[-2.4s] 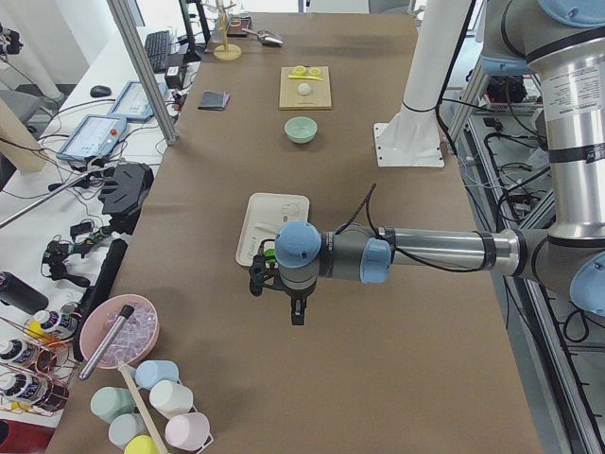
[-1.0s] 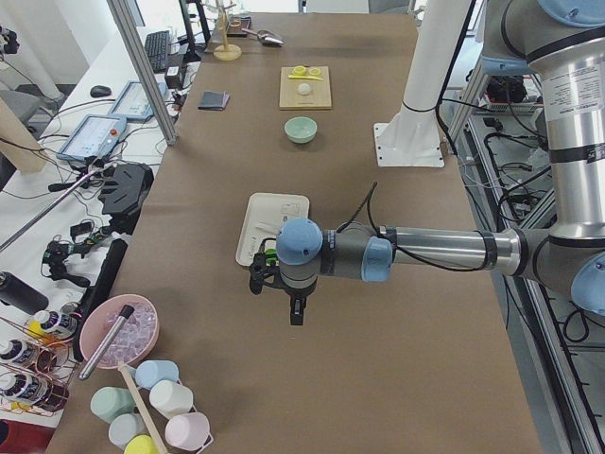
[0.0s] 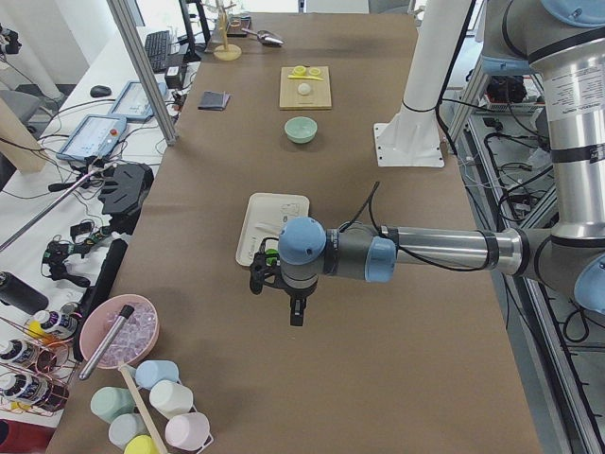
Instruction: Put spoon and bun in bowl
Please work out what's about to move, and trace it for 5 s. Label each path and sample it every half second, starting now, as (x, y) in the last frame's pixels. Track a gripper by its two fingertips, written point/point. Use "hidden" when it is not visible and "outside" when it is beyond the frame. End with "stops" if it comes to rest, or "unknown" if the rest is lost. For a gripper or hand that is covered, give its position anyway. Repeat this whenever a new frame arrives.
white spoon: (278, 229) (278, 229) (278, 229) (278, 229) (278, 229) (278, 229) (278, 229) (278, 229) (279, 217) (282, 182) (286, 149)
left gripper: (297, 325)/(297, 319) (287, 303)/(287, 296) (277, 280)/(278, 274) (268, 257)/(269, 251) (263, 241)/(264, 236) (260, 229)/(261, 224) (261, 231)/(262, 225) (264, 228)/(265, 224) (267, 215)/(268, 212) (271, 182)/(272, 179) (276, 150)/(277, 147)
right gripper: outside outside outside (303, 21)/(303, 18) (302, 38)/(302, 34) (302, 55)/(302, 52) (302, 67)/(302, 63) (302, 68)/(302, 65) (302, 72)/(302, 68) (304, 79)/(304, 74) (306, 86)/(306, 81)

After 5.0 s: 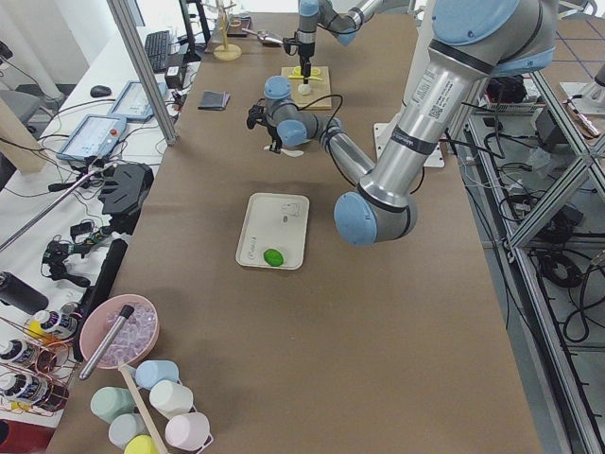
white spoon: (285, 151) (293, 129) (295, 121) (293, 124) stops
white round bun: (304, 89) hidden hidden hidden hidden hidden hidden (305, 125) (305, 128) stops
left gripper: (275, 152)/(276, 149) (284, 130)/(285, 127) (289, 120)/(290, 117) (290, 120)/(291, 117) (288, 131)/(289, 127) (282, 163)/(283, 159) (275, 195)/(277, 191) (270, 218)/(272, 213) (266, 230)/(268, 224) (261, 241)/(264, 236) (264, 284)/(267, 277)
right gripper: (306, 85)/(306, 80) (305, 90)/(305, 84) (304, 92)/(304, 86) (304, 91)/(304, 86) (304, 95)/(304, 90) (304, 107)/(305, 102) (305, 119)/(306, 113) (305, 119)/(306, 114) (303, 107)/(304, 102) (302, 95)/(303, 91) (299, 60)/(299, 56)

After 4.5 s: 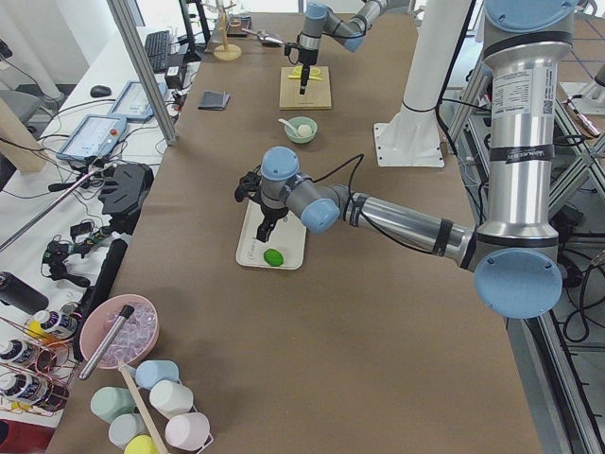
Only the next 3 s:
left gripper: (261, 242)/(264, 236) (264, 286)/(267, 280) (269, 322)/(272, 315) (272, 325)/(275, 318) (274, 329)/(278, 322) (278, 332)/(282, 324) (289, 330)/(291, 323)
right gripper: (302, 95)/(302, 90) (299, 58)/(299, 54) (297, 27)/(298, 24) (299, 24)/(299, 21) (300, 21)/(300, 18) stops

